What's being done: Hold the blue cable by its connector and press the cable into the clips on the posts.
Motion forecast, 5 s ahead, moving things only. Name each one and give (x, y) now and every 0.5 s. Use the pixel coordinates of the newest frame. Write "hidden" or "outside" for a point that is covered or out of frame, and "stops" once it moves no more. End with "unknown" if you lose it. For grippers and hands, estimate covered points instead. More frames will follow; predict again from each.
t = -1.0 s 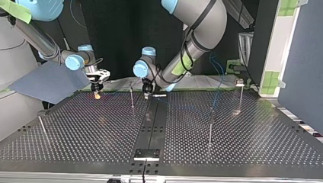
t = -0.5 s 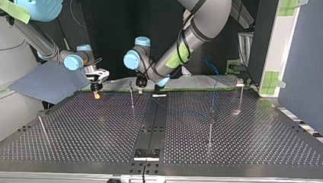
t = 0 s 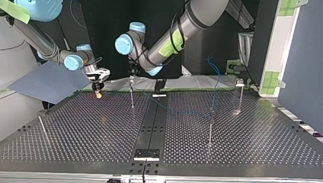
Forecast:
robot's left gripper: (134, 79) (132, 83) (135, 81) (133, 81) (133, 80) (135, 79) (129, 68) (130, 68) (138, 68) (148, 72) (155, 69)
robot's right gripper: (101, 93) (102, 93) (102, 93) (101, 93) (102, 93) (102, 93) (101, 93) (101, 93) (100, 91) (96, 92) (91, 93)

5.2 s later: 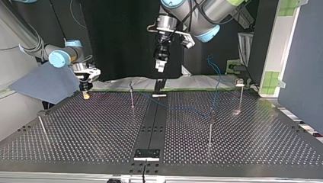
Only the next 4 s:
blue cable: (168, 106) (168, 101) stops
robot's left gripper: (159, 69) (170, 62) (178, 54) (184, 48) stops
robot's right gripper: (89, 94) (78, 99) (75, 101) stops

